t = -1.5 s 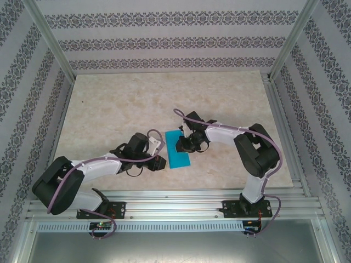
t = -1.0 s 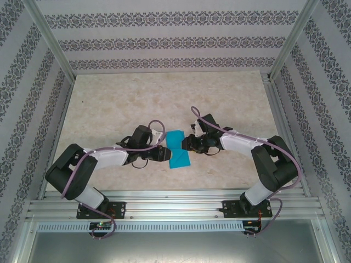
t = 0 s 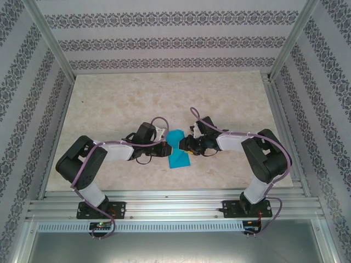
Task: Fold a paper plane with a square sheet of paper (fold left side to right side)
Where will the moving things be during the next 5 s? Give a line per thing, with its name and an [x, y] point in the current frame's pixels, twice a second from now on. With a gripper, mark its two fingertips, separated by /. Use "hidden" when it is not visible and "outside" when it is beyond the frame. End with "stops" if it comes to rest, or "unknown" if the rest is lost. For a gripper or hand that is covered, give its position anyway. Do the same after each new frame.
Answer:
blue paper sheet: [178, 149] [176, 133] [175, 118] [173, 102] [173, 103] [172, 106] [169, 114] [168, 124] [167, 134] [167, 141] [167, 141]
robot's left gripper: [172, 152]/[172, 152] [165, 148]/[169, 148] [154, 129]/[161, 127] [160, 117]/[163, 114] [167, 116]/[167, 115] [169, 120]/[170, 120] [162, 132]/[162, 132] [160, 144]/[161, 144] [172, 146]/[180, 150] [145, 138]/[155, 135] [150, 139]/[158, 135]
robot's right gripper: [179, 149]/[184, 151] [179, 148]/[179, 148] [183, 124]/[183, 124] [177, 105]/[177, 105] [175, 105]/[175, 105] [179, 105]/[180, 105] [222, 111]/[229, 113] [235, 126]/[242, 130] [228, 130]/[235, 134] [174, 137]/[180, 139] [170, 135]/[176, 137]

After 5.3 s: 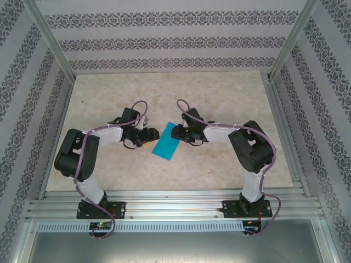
robot's left gripper: [151, 143]/[159, 139] [157, 142]/[165, 139] [159, 139]/[167, 136] [159, 137]/[167, 135] [159, 142]/[165, 140] [160, 145]/[164, 143] [161, 143]/[161, 143] [163, 143]/[163, 143] [163, 145]/[163, 145] [159, 145]/[164, 143] [163, 133]/[167, 131]
robot's right gripper: [173, 135]/[178, 137] [172, 136]/[178, 138] [172, 136]/[177, 138] [172, 136]/[177, 138] [172, 136]/[177, 138] [171, 136]/[176, 138] [171, 134]/[178, 135] [165, 166]/[174, 157] [158, 165]/[166, 154] [165, 160]/[165, 160] [165, 160]/[165, 160]

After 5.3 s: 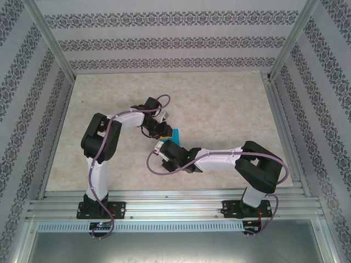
robot's right gripper: [166, 160]/[166, 160] [170, 150]/[170, 150] [171, 151]/[171, 151] [174, 150]/[174, 150] stops

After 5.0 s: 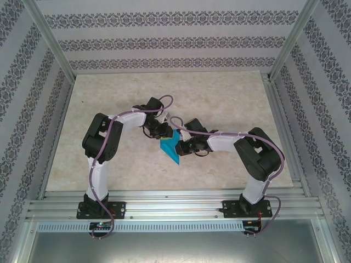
robot's left gripper: [168, 139]/[172, 138] [168, 139]/[172, 138] [165, 135]/[172, 133] [165, 139]/[169, 138] [169, 145]/[172, 143] [167, 148]/[170, 147] stops
robot's right gripper: [176, 151]/[176, 151] [177, 151]/[177, 151] [176, 151]/[176, 151] [176, 151]/[176, 151] [175, 151]/[175, 151] [175, 150]/[175, 150] [174, 149]/[176, 149] [172, 155]/[173, 155] [169, 155]/[170, 156] [172, 157]/[172, 158] [179, 163]/[179, 164]

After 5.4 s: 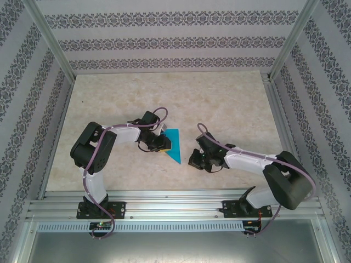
robot's left gripper: [168, 150]/[171, 149] [168, 150]/[171, 149] [166, 148]/[170, 147] [169, 151]/[171, 150] [174, 154]/[175, 154] [172, 154]/[174, 153] [167, 150]/[170, 149] [154, 141]/[158, 139] [144, 139]/[149, 135] [151, 146]/[156, 141] [156, 145]/[162, 141]
robot's right gripper: [190, 165]/[190, 165] [176, 161]/[176, 161] [175, 162]/[175, 162] [175, 162]/[175, 162] [176, 162]/[176, 162] [176, 162]/[176, 162] [177, 162]/[177, 162] [177, 162]/[177, 162] [179, 148]/[183, 149] stops

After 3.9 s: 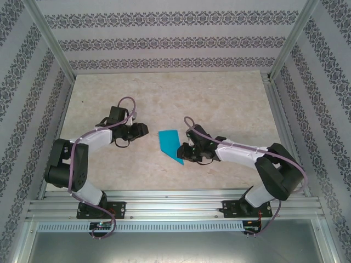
robot's left gripper: [142, 135]/[148, 132] [149, 145]/[155, 140] [155, 145]/[161, 141] [160, 145]/[166, 141] [163, 145]/[167, 142] [166, 143]/[167, 143] [166, 143]/[167, 142] [165, 142]/[168, 141] [153, 132]/[159, 129] [163, 145]/[168, 142] [169, 146]/[173, 144]
robot's right gripper: [178, 157]/[182, 158] [177, 148]/[179, 148] [178, 148]/[180, 148] [178, 149]/[181, 149] [178, 149]/[181, 149] [174, 146]/[182, 145] [169, 158]/[178, 153] [174, 156]/[177, 154] [177, 154]/[178, 153] [178, 153]/[180, 153] [175, 153]/[176, 153]

